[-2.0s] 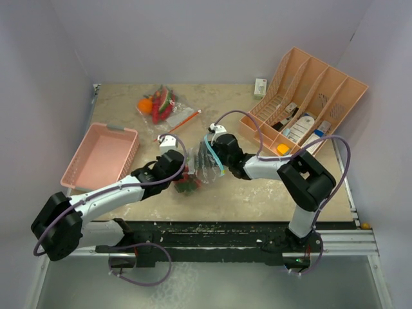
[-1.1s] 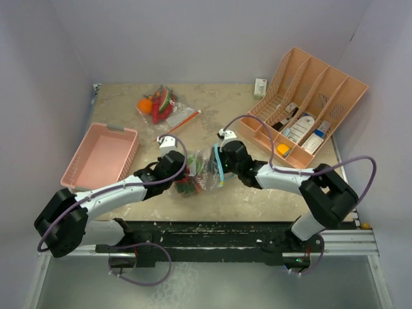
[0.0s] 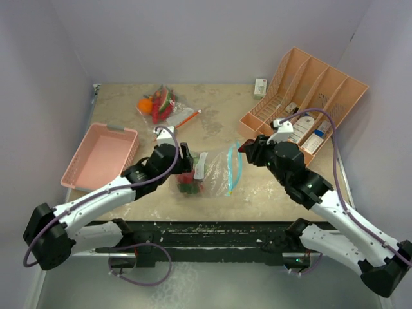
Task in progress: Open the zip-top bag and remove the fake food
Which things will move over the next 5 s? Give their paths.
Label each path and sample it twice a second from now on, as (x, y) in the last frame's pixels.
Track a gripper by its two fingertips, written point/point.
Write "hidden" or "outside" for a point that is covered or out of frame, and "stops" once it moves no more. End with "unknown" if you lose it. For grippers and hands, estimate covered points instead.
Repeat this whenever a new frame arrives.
dark red fake fruit: (246, 146) (224, 149) (220, 149) (219, 148) (218, 149) (218, 151) (209, 147) (183, 137) (147, 129) (107, 145) (111, 171)
robot's left gripper: (178, 160)/(193, 159) (208, 149)/(221, 158) (218, 154)/(223, 160) (218, 157)/(218, 157) (214, 155)/(218, 160) (215, 159)/(215, 159) (215, 158)/(215, 158) (205, 149)/(205, 149) (143, 136)/(143, 136) (105, 156)/(113, 145) (110, 152)/(125, 137)
robot's right gripper: (245, 146)/(253, 145) (223, 149)/(230, 147) (218, 150)/(223, 147) (217, 149)/(222, 147) (216, 152)/(221, 148) (216, 153)/(221, 149) (213, 155)/(222, 149) (217, 144)/(234, 140) (226, 145)/(244, 143) (225, 151)/(242, 149) (228, 150)/(242, 148)

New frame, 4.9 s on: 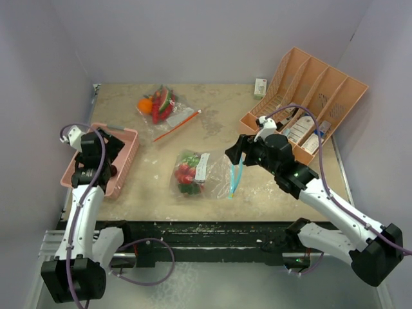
clear bag with blue zipper: (206, 174) (206, 174) (206, 174) (207, 174) (206, 172) (206, 170) (208, 171) (210, 171) (212, 172) (215, 175) (216, 175)
green fake grapes: (191, 160) (191, 160) (191, 160) (191, 160) (194, 161) (198, 162) (208, 162) (220, 161) (236, 158) (246, 157) (252, 144)
red fake berry bunch with leaves: (188, 180) (188, 180) (188, 180) (188, 180) (191, 180) (193, 180) (195, 180) (197, 181) (199, 181) stops
robot's left gripper: (105, 157)/(118, 140) (172, 143)/(191, 139) (201, 147)/(218, 147) (178, 161)/(178, 161) (184, 171)/(184, 171) (185, 172)/(185, 172) (186, 172)/(186, 172) (187, 172)/(187, 172) (186, 172)/(186, 172) (177, 170)/(193, 169) (188, 148)/(207, 154)
robot's right gripper: (226, 151)/(242, 149) (247, 150)/(249, 150) (248, 161)/(248, 161) (223, 161)/(224, 161) (201, 170)/(206, 170) (194, 167)/(205, 168) (204, 168)/(204, 168) (221, 165)/(221, 165) (239, 158)/(239, 158) (246, 154)/(246, 154) (252, 141)/(252, 141)

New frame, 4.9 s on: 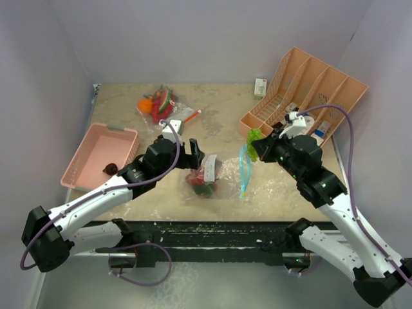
dark red fake fruit: (111, 169) (111, 169) (111, 169) (111, 169) (111, 169) (111, 169) (111, 169) (111, 169) (112, 178) hidden (114, 175)
green fake grapes: (254, 144) (244, 144) (235, 144) (239, 150) (239, 151) (203, 136) (153, 142) (113, 154) (113, 158) stops
robot's left gripper: (184, 150)/(204, 154) (218, 143)/(233, 159) (233, 140)/(242, 160) (241, 143)/(246, 154) (243, 147)/(244, 150) (214, 131)/(216, 132) (126, 136)/(128, 134) (107, 156)/(109, 151) (104, 156)/(112, 138) (134, 149)/(142, 142) (186, 167)/(196, 165)
robot's right gripper: (253, 141)/(253, 141) (241, 143)/(241, 143) (237, 143)/(237, 143) (238, 145)/(238, 145) (239, 144)/(240, 144) (245, 145)/(257, 144) (245, 152)/(257, 151) (243, 157)/(255, 156) (243, 157)/(253, 156) (248, 161)/(255, 162) (259, 166)/(262, 167)

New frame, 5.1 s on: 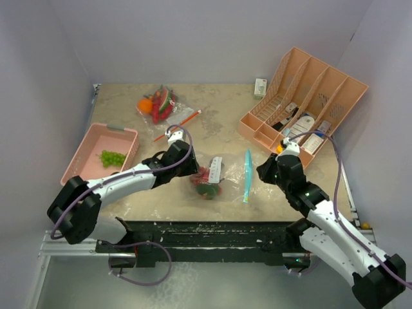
clear bag with blue zipper: (217, 176) (217, 176) (217, 176) (218, 176) (219, 175) (221, 174) (222, 173) (224, 172) (224, 171) (220, 173) (215, 174)
red fake berry bunch with leaves: (205, 183) (208, 183) (209, 183) (212, 183) (217, 181) (222, 180) (227, 179) (232, 177) (235, 176) (228, 176) (221, 176)
robot's left gripper: (188, 168)/(198, 166) (190, 168)/(199, 166) (189, 169)/(198, 168) (184, 169)/(201, 165) (175, 153)/(194, 149) (168, 156)/(188, 152) (176, 158)/(187, 156) (201, 163)/(202, 163) (208, 163)/(221, 161) (228, 182)/(236, 183) (235, 186)/(235, 186)
robot's right gripper: (257, 168)/(259, 168) (244, 170)/(254, 172) (244, 179)/(250, 181) (250, 168)/(250, 168) (258, 144)/(258, 144) (220, 157)/(220, 157) (203, 163)/(203, 163) (208, 155)/(208, 155) (210, 157)/(210, 157) (212, 161)/(212, 161) (212, 162)/(212, 162)

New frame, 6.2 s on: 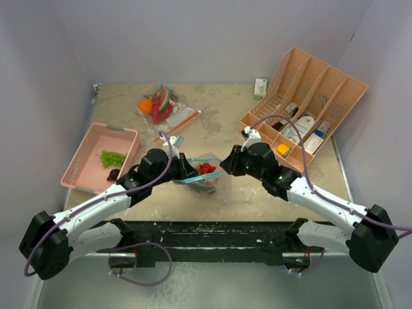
clear bag with blue zipper: (205, 176) (197, 178) (189, 180) (186, 181) (189, 182) (209, 179) (218, 178) (219, 178) (219, 178) (219, 177) (215, 173)
red fake berry bunch with leaves: (205, 176) (201, 178) (197, 179) (195, 181) (196, 182) (197, 185) (200, 188) (201, 188) (201, 189) (199, 187) (186, 176)
dark purple fake fruit: hidden hidden hidden (196, 163) (199, 164) (217, 161) (223, 160) stops
robot's left gripper: (200, 173)/(200, 173) (195, 175)/(195, 175) (189, 177)/(189, 177) (188, 179)/(188, 179) (187, 179)/(187, 179) (187, 178)/(187, 178) (186, 160)/(186, 160) (183, 176)/(197, 179) (190, 192)/(200, 196) (195, 196)/(195, 196) (187, 181)/(187, 181)
robot's right gripper: (221, 163)/(225, 163) (224, 160)/(240, 158) (211, 178)/(224, 178) (209, 183)/(209, 183) (222, 173)/(222, 173) (244, 163)/(244, 163) (254, 161)/(254, 161) stops

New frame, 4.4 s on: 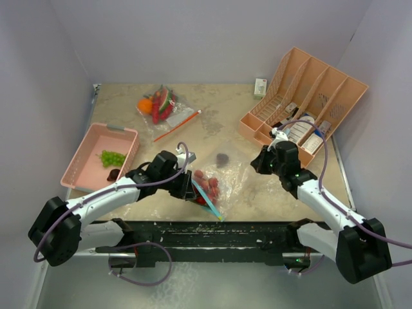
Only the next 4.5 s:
clear bag with blue zipper: (220, 178) (216, 174) (213, 171) (216, 174) (217, 174) (217, 174) (217, 174) (217, 174) (217, 173) (221, 172)
red fake berry bunch with leaves: (202, 189) (190, 179) (177, 169) (143, 147) (80, 144) (92, 171) (93, 174) stops
dark purple fake fruit: (222, 160) (222, 158) (222, 156) (225, 154) (227, 154) (227, 154) (227, 154) (227, 155) (228, 155) (232, 153)
robot's left gripper: (195, 196)/(196, 197) (192, 188)/(192, 188) (169, 173)/(169, 173) (137, 153)/(137, 153) (96, 146)/(96, 146) (87, 153)/(106, 140) (152, 159)/(156, 157) (184, 183)/(184, 183) (196, 179)/(196, 179) (201, 176)/(201, 176)

